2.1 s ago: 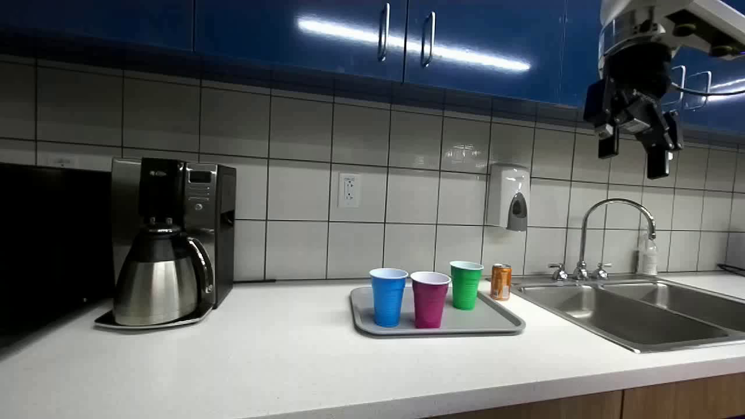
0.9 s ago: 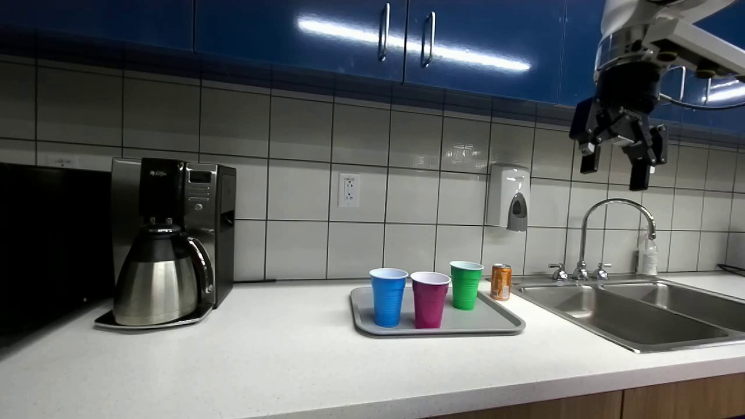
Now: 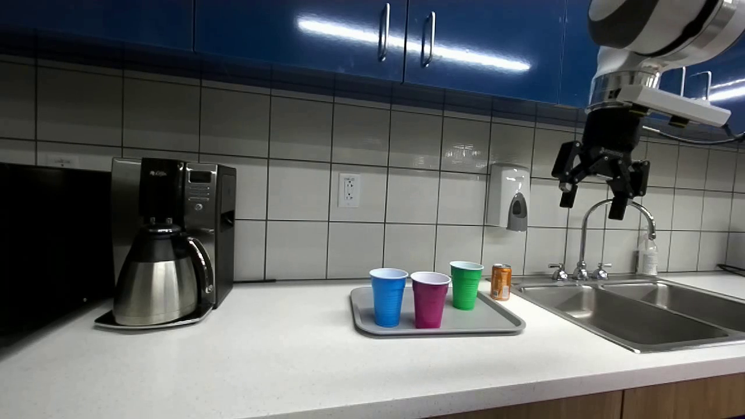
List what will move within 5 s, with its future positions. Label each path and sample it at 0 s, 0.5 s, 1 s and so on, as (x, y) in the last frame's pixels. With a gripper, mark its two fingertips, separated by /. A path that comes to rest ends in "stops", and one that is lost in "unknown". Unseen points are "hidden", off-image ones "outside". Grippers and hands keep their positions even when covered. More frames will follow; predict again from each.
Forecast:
gripper: (613, 219)/(569, 209) (600, 237)/(557, 229) (584, 249)/(541, 242) (561, 253)/(519, 248) (545, 255)/(506, 250) (531, 257)/(494, 254) (515, 260)/(481, 256) (508, 268)/(474, 265) (503, 277)/(471, 274) (500, 283)/(473, 280) (489, 285)/(482, 285)

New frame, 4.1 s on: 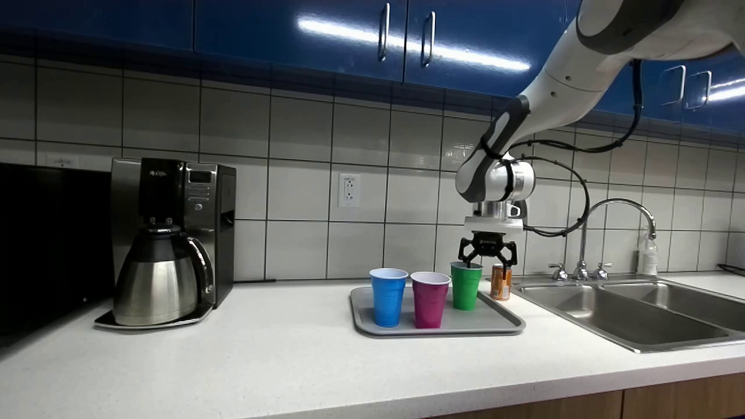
green plastic cup: (466, 285) (467, 285) (468, 284) (470, 283) (477, 274) (485, 265) (502, 269) (522, 279) (537, 287) (549, 296) (553, 305)
gripper: (503, 279)/(470, 276) (497, 284)/(475, 282) (486, 284)/(483, 284) (484, 280)/(482, 280) (484, 266)/(482, 265) (499, 263)/(497, 263) (518, 266)/(516, 266) (540, 277)/(538, 276) (558, 286)/(556, 285) (568, 294)/(566, 293) (576, 299)/(563, 298)

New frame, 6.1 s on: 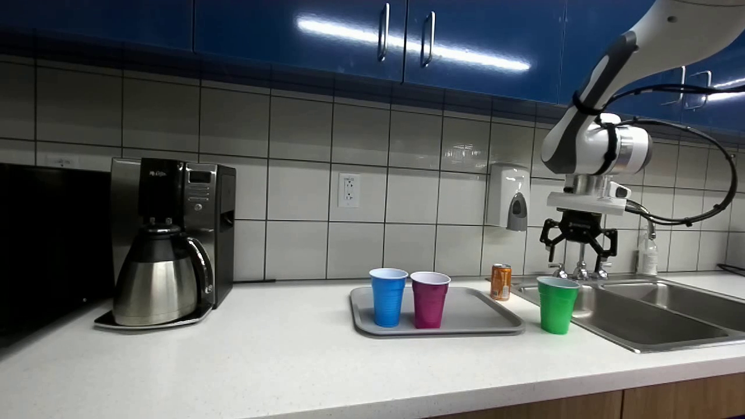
gripper: (596, 271)/(554, 263) (575, 261)/(535, 252) (542, 254)/(504, 244) (506, 249)/(470, 239) (487, 261)/(451, 252) (475, 272)/(440, 265) (473, 281)/(438, 278) (474, 285)/(441, 287) (472, 289)/(440, 292) (461, 295)/(448, 296) (454, 293)/(451, 293)

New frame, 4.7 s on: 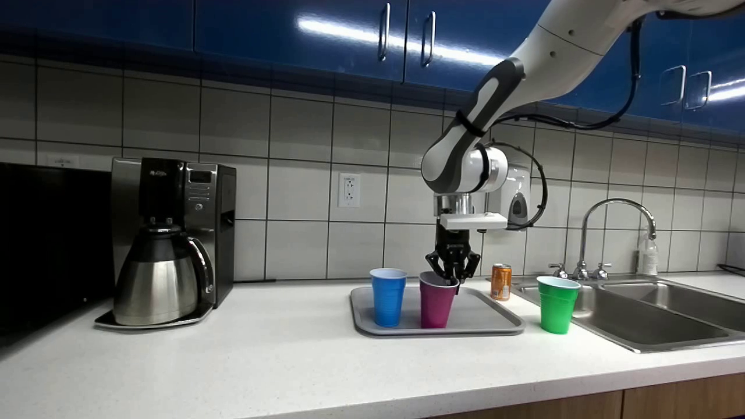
magenta plastic cup: (436, 299) (435, 298) (434, 291) (438, 277) (448, 272) (460, 278) (472, 288) (480, 301) (486, 313) (490, 320) (494, 330)
gripper: (456, 295)/(452, 295) (453, 292)/(451, 293) (452, 285)/(450, 285) (456, 272)/(454, 272) (467, 268)/(465, 267) (479, 273)/(476, 272) (493, 282)/(490, 281) (501, 295)/(499, 295) (509, 307)/(506, 307) (513, 312)/(510, 312) (517, 316)/(510, 315)

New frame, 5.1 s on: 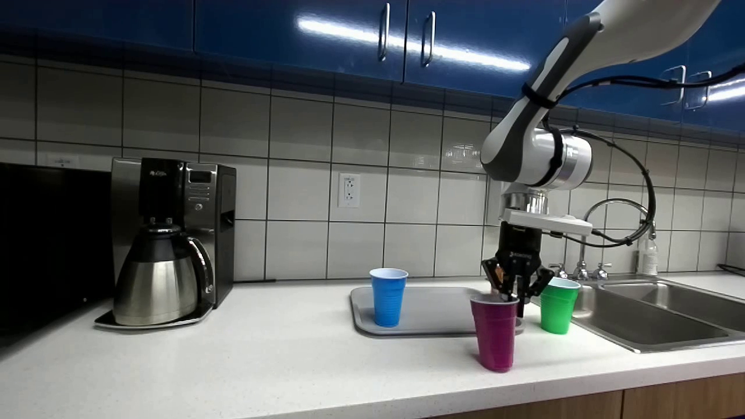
gripper: (518, 317)/(509, 315) (532, 315)/(497, 309) (539, 303)/(496, 295) (539, 285)/(496, 276) (533, 270)/(491, 261) (513, 263)/(472, 254) (491, 257)/(447, 249) (479, 250)/(434, 243) (466, 247)/(421, 241) (447, 251)/(403, 246) (435, 252)/(392, 248)

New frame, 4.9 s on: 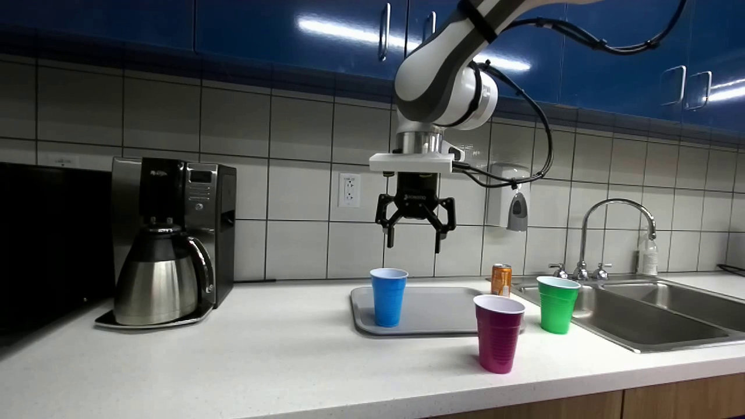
gripper: (436, 252)/(392, 247) (435, 252)/(392, 248) (437, 259)/(393, 256) (437, 266)/(395, 264) (426, 263)/(386, 262) (416, 264)/(378, 264) (407, 267)/(371, 271) (402, 273)/(369, 278) (393, 274)/(361, 280) (392, 285)/(360, 291) (384, 292)/(364, 296)

